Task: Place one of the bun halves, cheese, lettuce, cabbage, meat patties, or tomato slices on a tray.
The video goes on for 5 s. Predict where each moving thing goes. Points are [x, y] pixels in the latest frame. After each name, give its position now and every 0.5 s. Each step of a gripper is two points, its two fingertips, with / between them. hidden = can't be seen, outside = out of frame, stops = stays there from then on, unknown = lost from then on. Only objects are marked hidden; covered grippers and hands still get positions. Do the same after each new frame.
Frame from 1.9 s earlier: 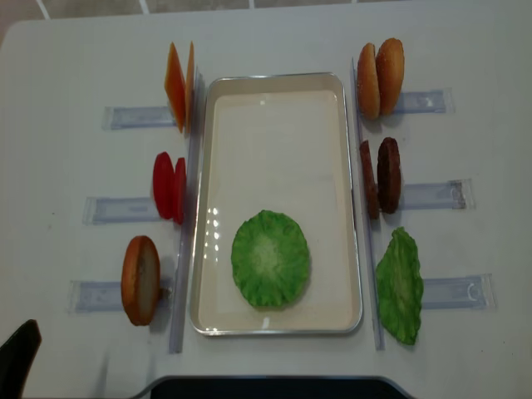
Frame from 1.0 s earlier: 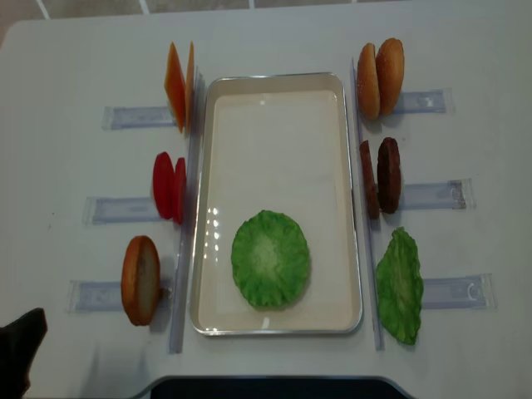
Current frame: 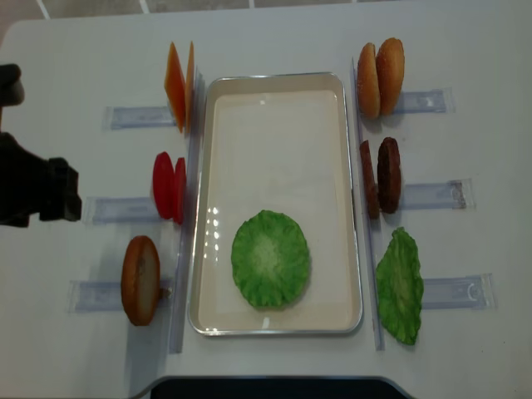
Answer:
black robot gripper: [26, 225]/[76, 219] [48, 196]/[96, 191] [60, 183]/[107, 177] [91, 177]/[137, 171] [131, 175]/[177, 170] [148, 178]/[195, 173] [160, 180]/[204, 177] [168, 184]/[211, 182] [168, 186]/[201, 187] [176, 186]/[186, 186] [175, 191]/[184, 192]

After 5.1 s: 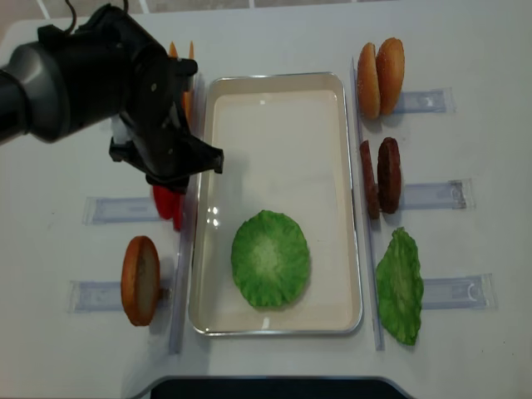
red tomato slice: [179, 196] [187, 193] [205, 199] [235, 234] [257, 235] [268, 246] [280, 253] [279, 252] [281, 256] [276, 260] [270, 264]
black robot gripper: [175, 192]/[184, 193] [179, 185]/[188, 184] [195, 193]/[203, 189] [224, 231]/[230, 226] [244, 234]/[250, 227] [255, 243]/[261, 237] [267, 251]/[275, 244] [266, 250]/[274, 242] [266, 254]/[273, 247] [259, 257]/[267, 249] [232, 231]/[245, 227]

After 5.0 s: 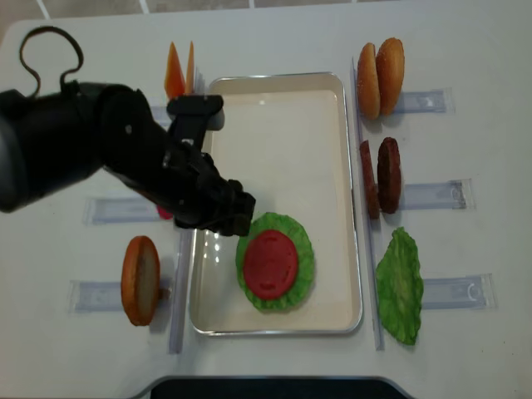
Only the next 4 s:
black robot gripper: [236, 235]/[248, 231] [179, 186]/[207, 187] [85, 175]/[118, 173] [48, 181]/[84, 177] [32, 224]/[65, 215] [32, 307]/[57, 284] [12, 343]/[36, 317] [19, 346]/[24, 291] [12, 372]/[13, 296]

